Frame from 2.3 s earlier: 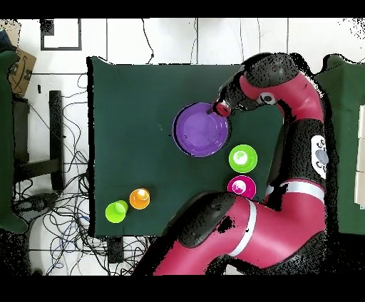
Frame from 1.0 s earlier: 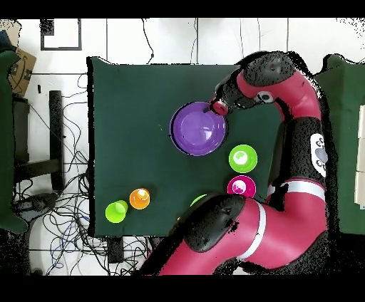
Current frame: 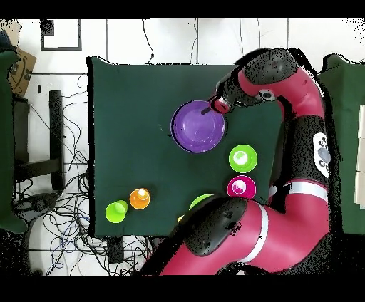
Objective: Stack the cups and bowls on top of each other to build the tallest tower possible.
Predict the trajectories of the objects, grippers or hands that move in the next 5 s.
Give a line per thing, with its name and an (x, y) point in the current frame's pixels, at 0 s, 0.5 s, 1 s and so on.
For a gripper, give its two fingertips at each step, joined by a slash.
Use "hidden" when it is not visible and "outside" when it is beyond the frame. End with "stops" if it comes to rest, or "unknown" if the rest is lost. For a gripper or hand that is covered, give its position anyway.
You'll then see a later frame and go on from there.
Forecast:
gripper: (204, 111)/(208, 103) (204, 111)/(208, 102) (200, 105)/(204, 96) (198, 101)/(203, 91) (200, 100)/(205, 90) (187, 95)/(193, 83) (157, 77)/(165, 66) (148, 82)/(157, 70) (164, 91)/(172, 79) (168, 105)/(176, 94) (169, 110)/(176, 100)

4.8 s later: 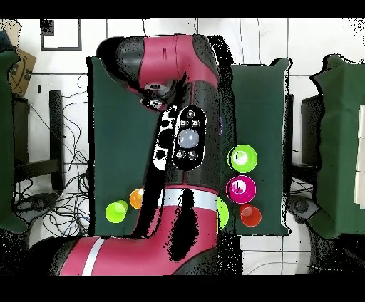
gripper: (169, 109)/(176, 98) (167, 112)/(174, 101) (160, 114)/(167, 103) (160, 121)/(167, 110) (158, 134)/(164, 123) (151, 138)/(157, 128) (145, 138)/(152, 128) (142, 140)/(148, 130) (144, 153)/(149, 143) (148, 164)/(153, 153) (150, 173)/(155, 162)

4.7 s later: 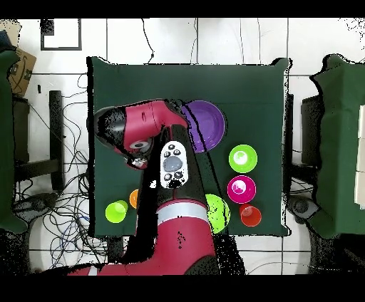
gripper: (149, 167)/(154, 157) (150, 174)/(155, 163) (149, 172)/(154, 161) (146, 172)/(150, 161) (143, 176)/(147, 165) (141, 179)/(145, 169) (142, 179)/(146, 169) (144, 180)/(148, 169) (144, 180)/(148, 170) (145, 182)/(149, 172) (145, 189)/(149, 179)

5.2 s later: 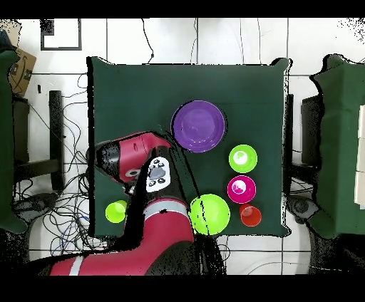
gripper: (146, 196)/(150, 185) (145, 196)/(149, 186) (144, 194)/(148, 184) (144, 194)/(148, 183) (145, 194)/(148, 184) (145, 200)/(149, 190) (145, 199)/(149, 189) (146, 197)/(148, 191) (146, 193)/(146, 193) (147, 193)/(147, 193) (149, 184)/(149, 184)

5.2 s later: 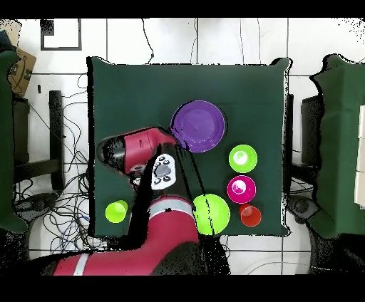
orange cup: hidden (152, 169) (168, 146) (179, 127) (187, 112) (191, 104) (197, 105) (198, 106) (196, 111) (197, 114) (197, 115)
gripper: (151, 179)/(151, 179) (160, 163)/(160, 163) (175, 143)/(175, 143) (191, 120)/(191, 120) (197, 103)/(197, 103) (202, 96)/(202, 96) (208, 97)/(208, 97) (209, 98)/(209, 98) (206, 103)/(206, 103) (206, 107)/(206, 107) (206, 108)/(206, 108)

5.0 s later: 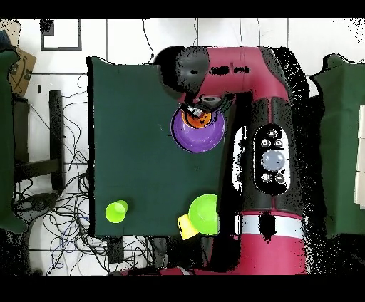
orange cup: (197, 115) (196, 114) (195, 114) (195, 114) (195, 115) (201, 119) (211, 126) (213, 129) (205, 129) (198, 127) (196, 125)
gripper: (206, 108)/(206, 108) (205, 107)/(205, 107) (203, 107)/(203, 107) (203, 108)/(203, 108) (203, 108)/(203, 108) (207, 111)/(207, 111) (219, 118)/(219, 118) (220, 123)/(220, 123) (213, 122)/(213, 122) (203, 120)/(203, 120) (203, 116)/(203, 116)

